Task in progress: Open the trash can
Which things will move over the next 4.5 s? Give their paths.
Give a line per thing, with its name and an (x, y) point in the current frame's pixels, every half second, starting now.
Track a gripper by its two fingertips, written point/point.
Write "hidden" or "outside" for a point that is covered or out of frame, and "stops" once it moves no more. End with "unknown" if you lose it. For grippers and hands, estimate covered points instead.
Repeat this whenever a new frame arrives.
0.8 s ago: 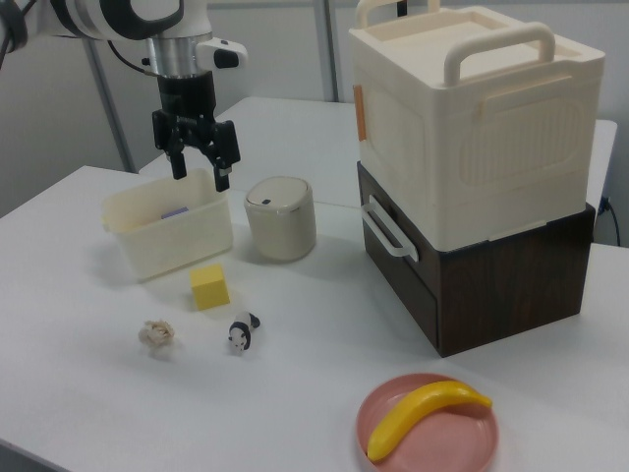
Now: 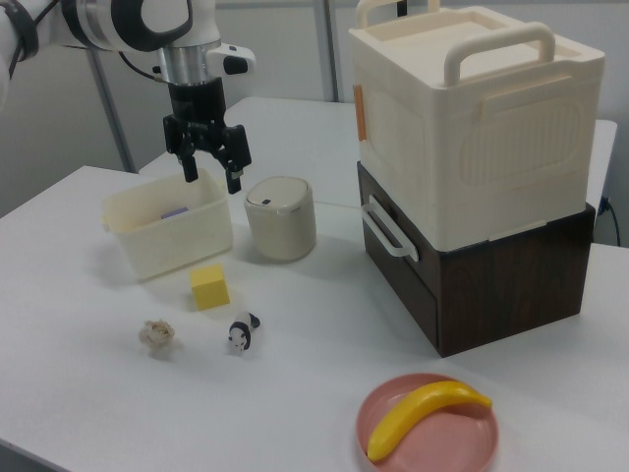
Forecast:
black robot gripper: (192, 180)/(234, 192) (207, 183)/(245, 192) (215, 191)/(253, 199) (226, 197)/(259, 204) (238, 202)/(265, 208) (249, 199)/(267, 203) (259, 195)/(270, 198) (260, 191)/(268, 192) (223, 183)/(248, 185) (200, 178)/(236, 181)

